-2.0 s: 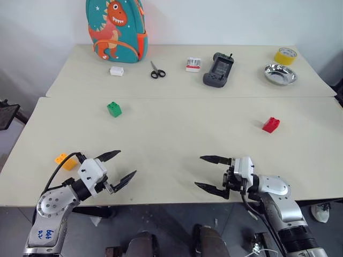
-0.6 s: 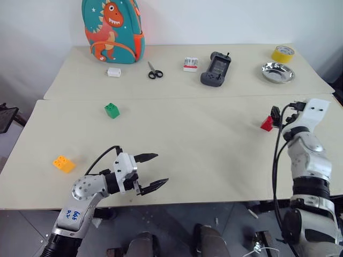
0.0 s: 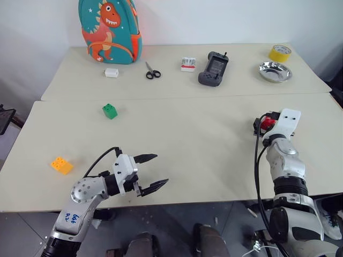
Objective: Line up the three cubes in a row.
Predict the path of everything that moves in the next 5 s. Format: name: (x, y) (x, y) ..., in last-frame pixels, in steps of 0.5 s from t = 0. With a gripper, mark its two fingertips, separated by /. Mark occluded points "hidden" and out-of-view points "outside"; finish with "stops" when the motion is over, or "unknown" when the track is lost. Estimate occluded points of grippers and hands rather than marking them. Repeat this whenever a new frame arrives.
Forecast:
red cube: (267, 124) (251, 122) (186, 148) (189, 149) (191, 150) stops
green cube: (110, 111) (109, 111) (110, 111) (109, 111) (113, 110) (114, 110) (112, 110) (114, 111) (126, 122) (151, 143) (163, 148)
orange-yellow cube: (62, 165) (61, 166) (61, 165) (60, 165) (65, 163) (69, 157) (71, 151) (77, 147) (78, 147) hidden (78, 146)
left gripper: (158, 155)/(169, 179) (155, 155)/(166, 179) (142, 163)/(154, 184) (134, 161)/(149, 182) (92, 147)/(117, 157) (89, 126)/(113, 128) (102, 102)/(122, 101) (108, 107)/(128, 107) (121, 118)/(134, 122) (154, 136)/(158, 149) (163, 140)/(165, 154)
right gripper: (274, 118)/(257, 122) (255, 117)/(246, 123) (180, 141)/(179, 152) (183, 141)/(183, 157) (200, 125)/(198, 148) (212, 127)/(203, 149) (213, 129)/(202, 151) (211, 131)/(200, 153) (209, 134)/(199, 156) (213, 143)/(205, 166) (216, 147)/(208, 170)

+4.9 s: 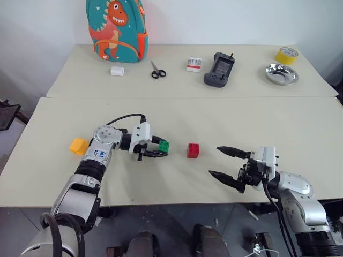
green cube: (163, 148) (161, 147) (160, 147) stops
orange-yellow cube: (79, 146) (77, 147) hidden hidden (77, 147) (71, 151) (76, 146) (87, 137) (97, 153) (95, 156) (93, 159)
left gripper: (167, 141)/(169, 154) (146, 133)/(150, 154) (113, 134)/(123, 154) (80, 143)/(98, 155) (56, 132)/(78, 140) (71, 141)/(87, 146) (79, 140)/(86, 146) (85, 130)/(96, 135) (95, 146)/(106, 152) (94, 149)/(105, 155) (93, 153)/(105, 158)
right gripper: (216, 148)/(208, 171) (214, 142)/(207, 166) (209, 139)/(203, 163) (201, 137)/(197, 164) (196, 137)/(192, 164) (196, 139)/(192, 165) (197, 140)/(192, 167) (197, 144)/(192, 170) (197, 142)/(191, 168) (199, 141)/(194, 168) (200, 141)/(197, 168)

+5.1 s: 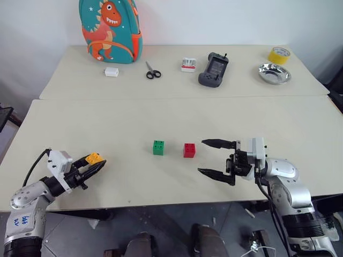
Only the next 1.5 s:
orange-yellow cube: (95, 160) (130, 149) (133, 149) (133, 149)
left gripper: (95, 155)/(107, 160) (136, 143)/(138, 155) (137, 142)/(138, 159) (128, 139)/(130, 160)
right gripper: (201, 141)/(197, 169) (219, 141)/(212, 167) (221, 142)/(215, 169) (222, 141)/(218, 168)

